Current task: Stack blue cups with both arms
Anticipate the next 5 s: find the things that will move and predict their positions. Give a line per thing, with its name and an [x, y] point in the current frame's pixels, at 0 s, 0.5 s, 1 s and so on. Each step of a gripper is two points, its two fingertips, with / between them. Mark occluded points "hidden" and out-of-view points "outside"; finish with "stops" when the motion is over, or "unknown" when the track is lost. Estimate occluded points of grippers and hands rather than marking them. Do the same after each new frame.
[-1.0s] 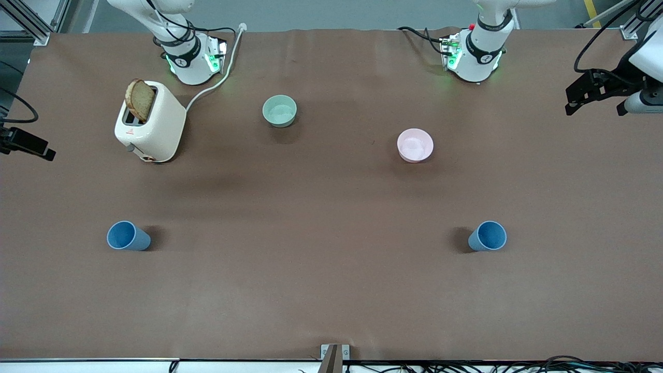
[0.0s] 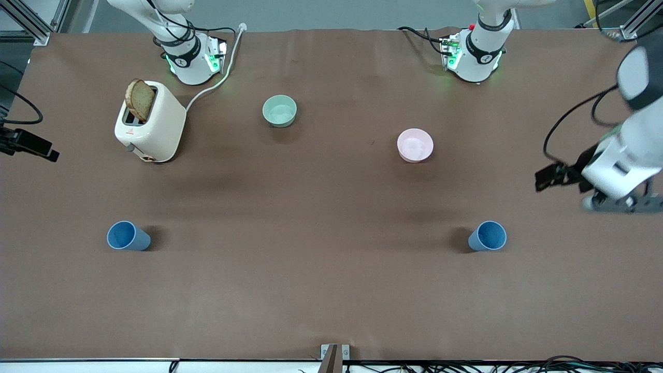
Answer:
blue cup: [128, 236] [128, 236] [128, 236] [129, 237] [129, 237] [141, 232] [193, 212] [246, 192] [299, 174] [345, 174] [344, 182]
blue cup: [487, 236] [487, 236] [487, 236] [487, 237] [452, 228] [395, 213] [377, 206] [358, 198] [343, 193] stops
robot's left gripper: [537, 190]/[576, 191] [504, 233]/[536, 234] [492, 235]/[515, 235] [498, 236]/[502, 236] [488, 237]/[490, 237] [391, 203]/[393, 203] [353, 188]/[354, 188] [344, 194]/[359, 191] [405, 201]/[438, 191] [494, 182]/[530, 169] [569, 148]/[614, 142]
robot's right gripper: [16, 152]/[56, 158] [37, 186]/[73, 189] [78, 223]/[108, 226] [91, 235]/[119, 237] [108, 235]/[126, 236] [107, 235]/[109, 235] [109, 216]/[110, 216] [196, 200]/[197, 201] [293, 169]/[294, 169] [333, 172]/[334, 173] [330, 180]/[331, 180]

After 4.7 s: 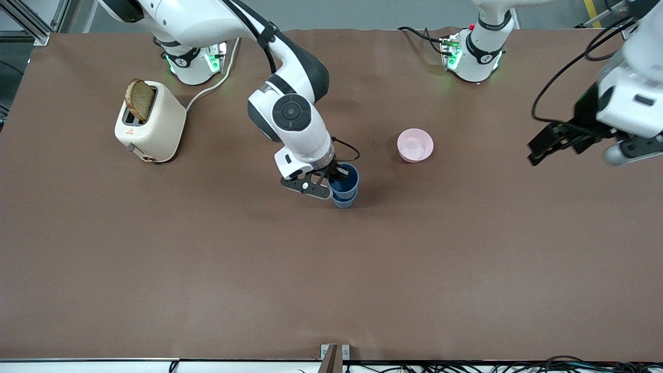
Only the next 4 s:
robot's left gripper: [531, 162]/[572, 151] [596, 138]/[644, 135] [579, 117]/[626, 116] [572, 115]/[619, 115] [572, 115]/[619, 115] [571, 116]/[618, 116] stops
robot's right gripper: [331, 178]/[332, 179] [329, 181]/[330, 181] [331, 179]/[332, 180] [329, 178]/[334, 179] [305, 184]/[331, 190] [129, 184]/[168, 198] [10, 141]/[52, 150] [19, 147]/[61, 154] [19, 147]/[61, 154]

